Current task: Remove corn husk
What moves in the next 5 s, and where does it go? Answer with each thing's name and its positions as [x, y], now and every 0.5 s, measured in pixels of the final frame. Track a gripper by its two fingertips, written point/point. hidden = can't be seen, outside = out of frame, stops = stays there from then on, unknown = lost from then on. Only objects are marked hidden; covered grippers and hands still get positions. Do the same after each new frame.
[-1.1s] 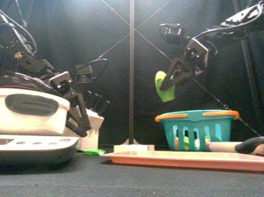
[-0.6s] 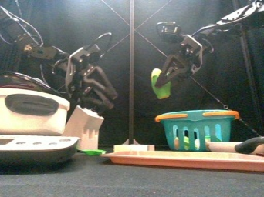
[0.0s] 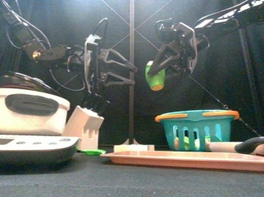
toy corn with green husk: [155, 76] [153, 78] [153, 80] [153, 82] [153, 84] [153, 84] [153, 85] [148, 92] [142, 85] [141, 79] [140, 79]
left gripper: [137, 70]/[134, 83] [141, 62]/[139, 74] [146, 64]/[142, 78] [151, 67]/[146, 83] [154, 68]/[148, 85] [154, 70]/[148, 84] [154, 71]/[148, 83] [153, 78]/[146, 89] [145, 73]/[139, 83] [144, 67]/[138, 78] [143, 66]/[138, 77]
right gripper: [148, 74]/[157, 77] [147, 76]/[156, 79] [147, 78]/[156, 81] [147, 80]/[156, 83] [147, 82]/[156, 84] [147, 82]/[156, 84] [146, 83]/[156, 85] [150, 78]/[156, 89] [152, 74]/[157, 87] [146, 73]/[151, 86] [144, 77]/[148, 85]

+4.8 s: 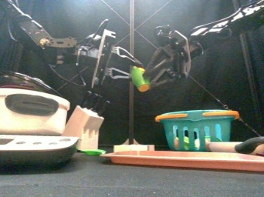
toy corn with green husk: [141, 79] [138, 79] [137, 79] [135, 66] [135, 60] [136, 62] [134, 61] [133, 61] [133, 62] [136, 65] [137, 65]
left gripper: [144, 66]/[138, 77] [142, 67]/[137, 78] [141, 68]/[135, 79] [138, 52]/[134, 66] [138, 46]/[134, 61] [139, 48]/[134, 62] [138, 46]/[134, 61] [138, 46]/[133, 61] [137, 48]/[132, 62] [136, 51]/[132, 64] [136, 51]/[132, 64]
right gripper: [144, 75]/[148, 86] [145, 80]/[147, 84] [144, 76]/[145, 80] [144, 69]/[145, 77] [141, 57]/[144, 69] [141, 53]/[144, 66] [138, 57]/[143, 66] [137, 59]/[142, 66] [137, 60]/[143, 67] [141, 61]/[147, 69] [142, 59]/[148, 68]

